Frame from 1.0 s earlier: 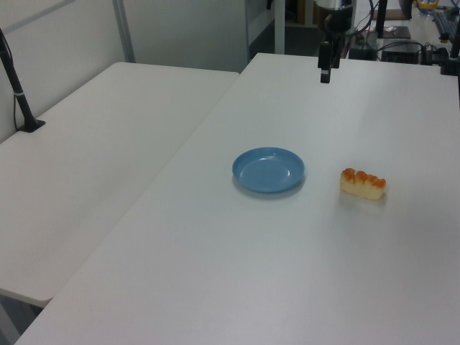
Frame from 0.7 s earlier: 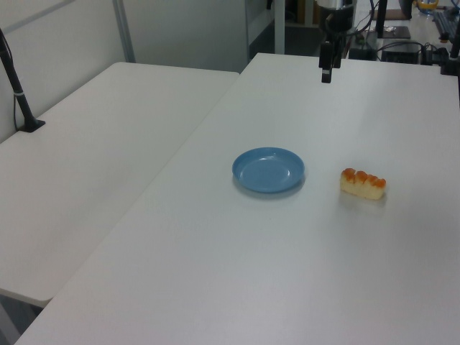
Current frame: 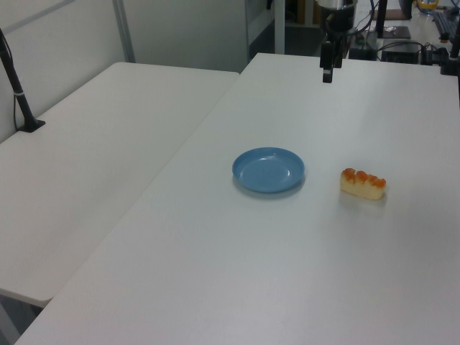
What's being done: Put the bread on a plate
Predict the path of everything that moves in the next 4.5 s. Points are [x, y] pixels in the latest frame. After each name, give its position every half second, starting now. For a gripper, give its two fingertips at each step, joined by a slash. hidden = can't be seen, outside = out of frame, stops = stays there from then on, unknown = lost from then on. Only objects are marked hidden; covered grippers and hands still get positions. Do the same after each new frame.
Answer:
bread with orange top: [363, 184] [363, 184] [363, 184] [363, 184] [363, 184] [356, 181] [304, 136] [273, 148] [265, 164] [264, 165]
gripper: [337, 68]/[328, 82] [347, 80]/[340, 95] [360, 126]/[356, 143] [365, 161]/[364, 180] [367, 171]/[364, 192] [361, 184]/[359, 193] [307, 136]/[304, 143] [273, 149]/[268, 158] [274, 152]/[265, 169] [297, 93]/[285, 109]

